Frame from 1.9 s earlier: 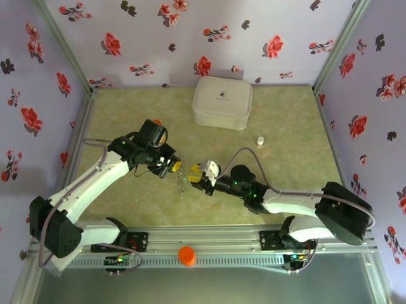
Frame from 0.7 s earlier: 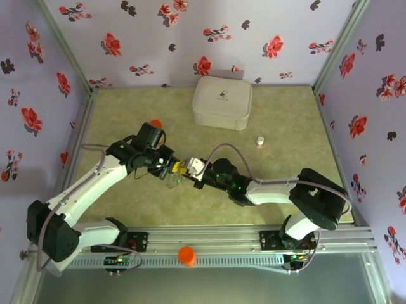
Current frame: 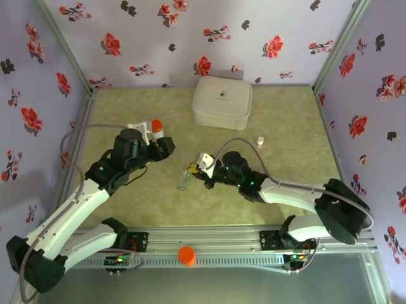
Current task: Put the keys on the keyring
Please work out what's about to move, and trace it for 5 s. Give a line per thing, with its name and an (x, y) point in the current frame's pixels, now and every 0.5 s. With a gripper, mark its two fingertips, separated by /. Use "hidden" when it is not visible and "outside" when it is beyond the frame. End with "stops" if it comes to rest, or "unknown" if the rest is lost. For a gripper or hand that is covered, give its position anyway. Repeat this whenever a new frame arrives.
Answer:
metal disc with keyrings: (187, 175) (192, 180) (197, 186) (200, 189) (199, 189) (198, 189) (197, 189) (196, 188) (198, 187) (201, 188) (201, 188)
key with green tag: (187, 179) (192, 182) (198, 186) (201, 187) stops
key with green tag: (184, 182) (191, 186) (199, 191) (203, 194) (203, 193) (202, 193) (201, 194) (199, 195) (199, 194) (203, 194) (204, 196)
robot's left gripper: (160, 144)/(173, 141) (183, 162)/(186, 170) (193, 171)/(193, 182) (197, 179)/(197, 184) (197, 181)/(197, 182) (197, 181)/(197, 181) (197, 181)/(197, 181) (197, 180)/(197, 181) stops
robot's right gripper: (191, 168)/(191, 168) (200, 174)/(200, 174) (203, 179)/(203, 179) (200, 181)/(200, 181) (199, 182)/(200, 179) (204, 185)/(205, 178) (204, 180)/(204, 179) (204, 179)/(204, 179) (205, 182)/(207, 176) (203, 181)/(204, 175) (202, 181)/(202, 178)

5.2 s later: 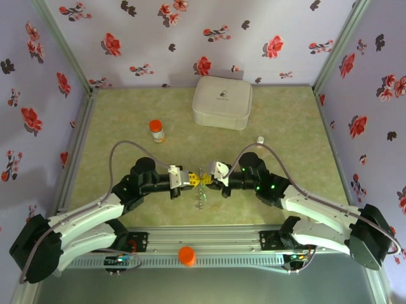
metal disc with keyrings: (200, 189) (202, 192) (203, 193) (203, 192) (202, 191) (201, 190) (203, 189) (206, 189) (207, 191) (209, 193) (204, 192)
key with green tag: (202, 186) (203, 188) (204, 190) (204, 189) (205, 187) (204, 186) (205, 186) (207, 187) stops
key with green tag: (204, 196) (206, 198) (204, 199) (203, 198) (203, 198) (203, 196) (204, 195) (206, 196) (208, 198) (212, 199) (207, 197)
robot's right gripper: (202, 180)/(202, 180) (205, 184)/(205, 184) (203, 185)/(203, 185) (209, 187)/(210, 180) (207, 183)/(207, 182) (206, 183)/(206, 183) (208, 185)/(210, 178) (208, 183)/(209, 180) (207, 185)/(209, 179) (212, 185)/(214, 180) (213, 184)/(213, 184)

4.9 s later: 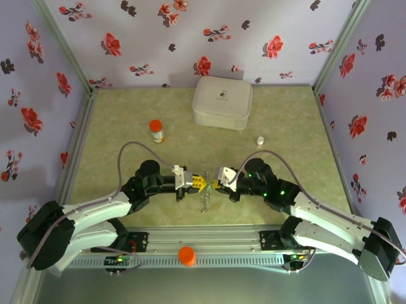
metal disc with keyrings: (206, 192) (197, 193) (205, 193) (206, 192) (207, 191) (206, 191) (206, 193) (203, 192) (206, 191) (204, 191) (202, 191)
robot's right gripper: (213, 184)/(213, 184) (208, 184)/(208, 183) (210, 186)/(211, 182) (210, 185)/(211, 181) (209, 186)/(209, 181) (209, 184)/(209, 184) (208, 186)/(208, 186) (211, 187)/(211, 181) (210, 186)/(211, 181) (209, 184)/(209, 184) (205, 181)/(205, 181)

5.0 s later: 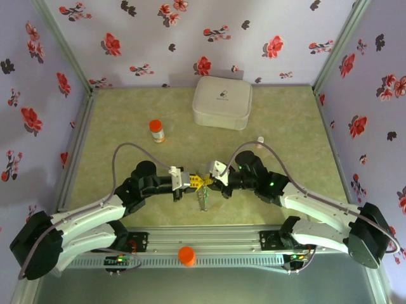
metal disc with keyrings: (202, 191) (201, 190) (203, 187) (203, 187) (202, 187) (200, 191) (185, 192) (170, 193) (162, 193) (177, 191) (187, 189)
key with green tag: (205, 190) (205, 189) (205, 188) (205, 187) (205, 180) (206, 179) (195, 179) (183, 180) (178, 180) (196, 179) (208, 179)
key with green tag: (206, 195) (204, 196) (203, 195) (206, 193) (204, 191) (204, 195) (190, 195) (177, 195) (170, 195) (183, 193) (192, 193)
robot's left gripper: (204, 183)/(204, 183) (204, 181)/(204, 181) (204, 179)/(204, 179) (203, 178)/(203, 179) (202, 178)/(202, 178) (201, 182)/(201, 182) (197, 169)/(201, 184) (148, 141)/(166, 149) (125, 144)/(144, 144) (123, 150)/(142, 148) (112, 153)/(136, 149)
robot's right gripper: (205, 181)/(205, 181) (210, 184)/(211, 177) (207, 190)/(209, 182) (204, 184)/(206, 179) (205, 180)/(205, 180) (207, 179)/(207, 179) (211, 181)/(211, 181) (194, 177)/(194, 177) (183, 182)/(183, 182) (209, 181)/(209, 177) (223, 162)/(230, 153)

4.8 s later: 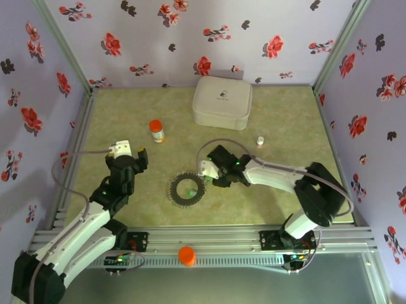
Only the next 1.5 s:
robot's left gripper: (117, 152)/(139, 149) (102, 153)/(127, 147) (110, 151)/(133, 149) (109, 141)/(132, 138)
robot's right gripper: (217, 179)/(219, 171) (260, 146)/(275, 143) (274, 146)/(287, 147) (282, 138)/(295, 142)

